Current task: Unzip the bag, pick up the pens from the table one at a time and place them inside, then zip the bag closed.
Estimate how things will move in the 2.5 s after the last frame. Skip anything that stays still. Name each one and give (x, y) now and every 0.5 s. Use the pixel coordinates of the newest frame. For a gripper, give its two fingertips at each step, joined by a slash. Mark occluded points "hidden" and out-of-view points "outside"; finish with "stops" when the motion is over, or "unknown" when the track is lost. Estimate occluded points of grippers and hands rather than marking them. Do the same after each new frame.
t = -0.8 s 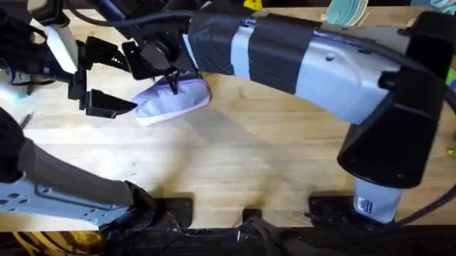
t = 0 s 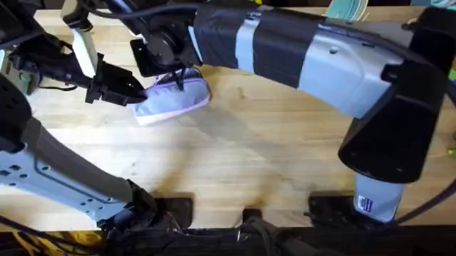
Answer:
robot's left gripper: (147, 94)/(147, 94) (148, 93)/(148, 93) (152, 89)/(152, 89) (150, 90)/(150, 90) (150, 90)/(150, 90) (148, 78)/(150, 104)
robot's right gripper: (158, 62)/(158, 62) (201, 52)/(201, 52) (222, 52)/(222, 52) (248, 57)/(268, 60) (281, 24)/(324, 24) (301, 16)/(349, 16)

